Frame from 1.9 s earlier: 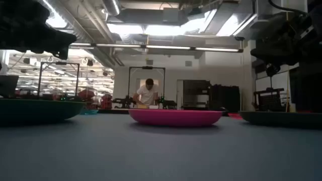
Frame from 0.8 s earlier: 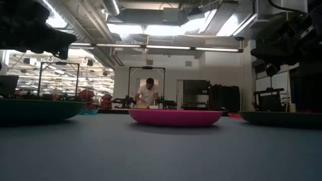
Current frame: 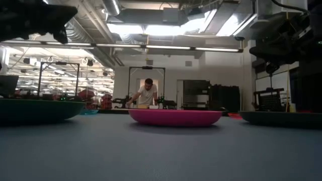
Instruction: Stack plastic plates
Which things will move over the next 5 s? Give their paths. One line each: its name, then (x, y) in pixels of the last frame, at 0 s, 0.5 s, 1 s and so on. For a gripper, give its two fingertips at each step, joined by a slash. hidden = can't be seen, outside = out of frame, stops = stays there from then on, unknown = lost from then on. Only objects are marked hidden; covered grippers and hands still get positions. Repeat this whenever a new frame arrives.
green plastic plate: (20, 112) (20, 112) (20, 112) (20, 112) (20, 112) (20, 112) (20, 112) (22, 112) (34, 107) (77, 81) (147, 45)
robot's left gripper: (77, 9)/(77, 9) (92, 24)/(92, 24) (119, 27)/(119, 27) (137, 12)/(137, 12) (127, 24)/(124, 18) (87, 45)/(79, 36) (12, 86)/(1, 84) (10, 104)/(2, 107) (9, 122)/(8, 123) (85, 55)/(84, 55) outside
robot's right gripper: (252, 51)/(252, 51) (249, 51)/(249, 51) (248, 53)/(248, 53) (248, 58)/(248, 58) stops

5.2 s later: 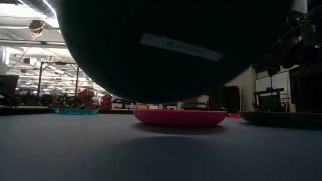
green plastic plate: (175, 31) (181, 53) (184, 56) (185, 100) (184, 128) (184, 128) (184, 128) (184, 128) (184, 128) (183, 128) (176, 129)
robot's left gripper: outside outside (104, 10)/(101, 8) (109, 28)/outside (129, 5)/outside (168, 57)/(167, 56) (155, 77)/(155, 78) (146, 88)/(150, 87) (142, 110)/(149, 108) (149, 120)/(154, 119) (158, 116)/(158, 116)
robot's right gripper: (250, 59)/(250, 59) (249, 64)/(249, 64) (249, 74)/(249, 74) stops

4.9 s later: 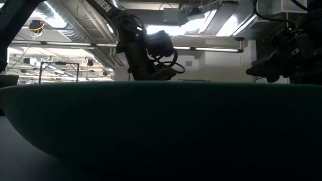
robot's left gripper: (156, 117)/(157, 117) (165, 94)/(165, 94) (169, 59)/(170, 59) (175, 59)/(175, 58) (168, 94)/(170, 91) (149, 65)/(148, 60) (139, 56)/(139, 50) (136, 36)/(135, 28) (135, 36)/(133, 27) (135, 37)/(134, 28) (128, 23)/(125, 12)
robot's right gripper: (249, 73)/(249, 73) (249, 73)/(249, 73) (249, 73)/(249, 73) (249, 73)/(249, 73) (248, 70)/(248, 70) (250, 58)/(246, 62) (253, 55)/(246, 63) (281, 100)/(276, 101) (289, 125)/(284, 122) (284, 124)/(284, 123) (272, 74)/(272, 74)

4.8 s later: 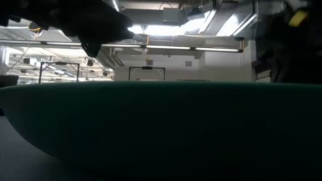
green plastic plate: (176, 129) (181, 129) (185, 129) (190, 129) stops
dark gray plate: hidden hidden hidden (211, 61) (201, 99) stops
robot's left gripper: (133, 33)/(131, 24) (119, 22)/(115, 9) (113, 6)/outside (114, 7)/outside (117, 12)/outside (144, 58)/(146, 53) (143, 80)/(145, 78) (144, 101)/(144, 102) (146, 115)/(143, 118) (145, 116)/(145, 117) (151, 96)/(151, 96)
robot's right gripper: (275, 100)/(274, 100) outside outside (303, 82)/(296, 81) (314, 13)/(268, 23) (268, 33)/(245, 37) (251, 66)/(235, 70) (232, 78)/(224, 81) (227, 78)/(221, 81) (223, 80)/(219, 81) (223, 79)/(220, 82)

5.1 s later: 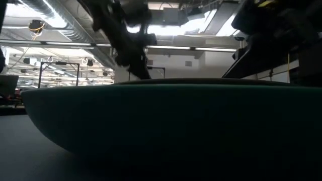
dark gray plate: (201, 99) (201, 99) (203, 98) (210, 98) stops
translucent teal plate: hidden (165, 55) (189, 30) (201, 63) (207, 83) hidden hidden hidden hidden hidden hidden
robot's left gripper: (152, 86)/(152, 86) (159, 35)/(159, 35) outside (186, 59)/(186, 59) (180, 84)/(177, 81) outside outside outside outside outside outside
robot's right gripper: (227, 79)/(223, 81) (279, 65)/(266, 71) outside outside outside outside outside outside outside outside outside

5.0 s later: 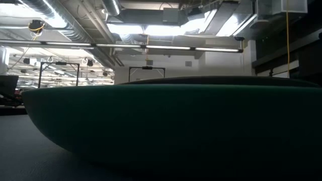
dark gray plate: (212, 97) (212, 97) (212, 97) (212, 97) (212, 97) (202, 96) (198, 96) stops
translucent pink plate: hidden (7, 86) (52, 44) (103, 44) (154, 44) (163, 61) hidden hidden hidden hidden hidden
robot's left gripper: outside outside (26, 10)/(26, 10) outside outside (158, 38)/(158, 37) (151, 12)/outside (131, 29)/(128, 28) (104, 63)/(104, 64) (95, 90)/(97, 92) (91, 98)/(93, 100)
robot's right gripper: outside outside outside outside outside outside outside (295, 34)/(284, 40) (255, 66)/(251, 67) (236, 84)/(235, 80) (232, 91)/(232, 86)

